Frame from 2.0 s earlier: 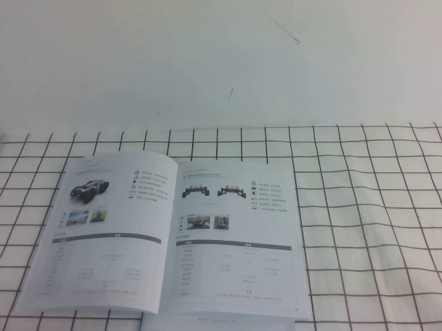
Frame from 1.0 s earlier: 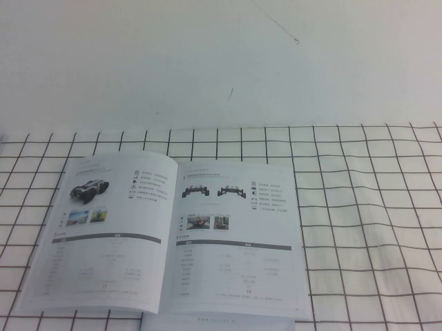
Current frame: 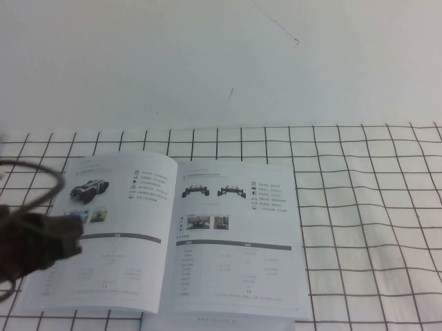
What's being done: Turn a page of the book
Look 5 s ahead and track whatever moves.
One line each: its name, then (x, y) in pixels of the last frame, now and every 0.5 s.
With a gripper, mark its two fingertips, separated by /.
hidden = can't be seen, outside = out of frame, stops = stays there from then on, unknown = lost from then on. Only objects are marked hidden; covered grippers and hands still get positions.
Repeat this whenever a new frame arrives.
printed book page: (235, 238) (235, 238) (235, 238) (235, 237) (234, 235) (232, 233) (224, 223) (214, 212) (209, 208) (204, 204) (201, 200)
robot's left gripper: (74, 224)/(74, 224) (145, 223)/(145, 223) (138, 238)/(138, 238) (149, 242)/(149, 242) (150, 249)/(151, 249) (151, 248)/(151, 248) (152, 248)/(152, 248) (152, 248)/(153, 248) (153, 248)/(153, 248) (153, 248)/(153, 248) (151, 228)/(151, 228)
robot's right gripper: outside (399, 244)/(399, 244) (315, 231)/(315, 231) (293, 236)/(316, 228) (287, 237)/(312, 234) (271, 241)/(295, 243) (253, 226)/(276, 232) (230, 204)/(247, 213) (215, 183)/(227, 195) (208, 179)/(217, 190) (208, 180)/(215, 190)

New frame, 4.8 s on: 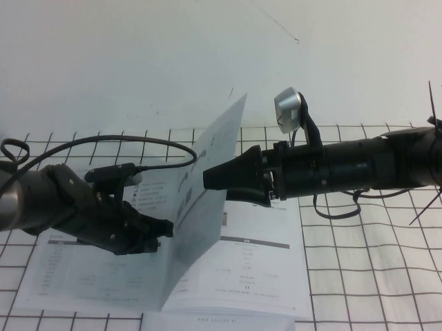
printed book page: (201, 201) (201, 199) (195, 197) (187, 195) (176, 192) (157, 191) (125, 192) (120, 206) (114, 220) (111, 226) (110, 227)
robot's left gripper: (153, 246)/(153, 246) (139, 215)/(139, 215) (176, 291)/(176, 292) (224, 294)/(224, 294) (192, 259)/(192, 259) (155, 259)/(155, 259) (132, 263)/(132, 263) (132, 291)/(132, 291) (138, 300)/(138, 300) (150, 225)/(150, 225) (107, 229)/(107, 229)
robot's right gripper: (208, 180)/(215, 190) (208, 180)/(215, 190) (196, 186)/(205, 193) (180, 182)/(190, 187) (174, 181)/(183, 187) (179, 168)/(185, 168) (245, 244)/(245, 244) (262, 274)/(262, 274) (269, 274)/(269, 274) (294, 186)/(295, 185) outside

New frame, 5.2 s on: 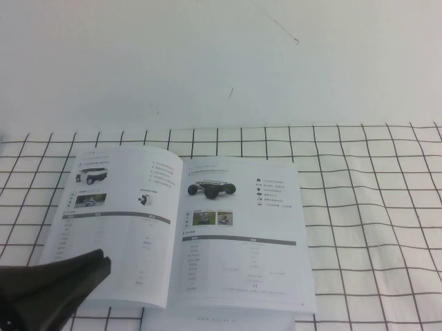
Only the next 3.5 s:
robot's left gripper: (109, 255)/(109, 256) (90, 230)/(90, 230) (89, 228)/(89, 228) (80, 251)/(80, 252) outside outside outside outside

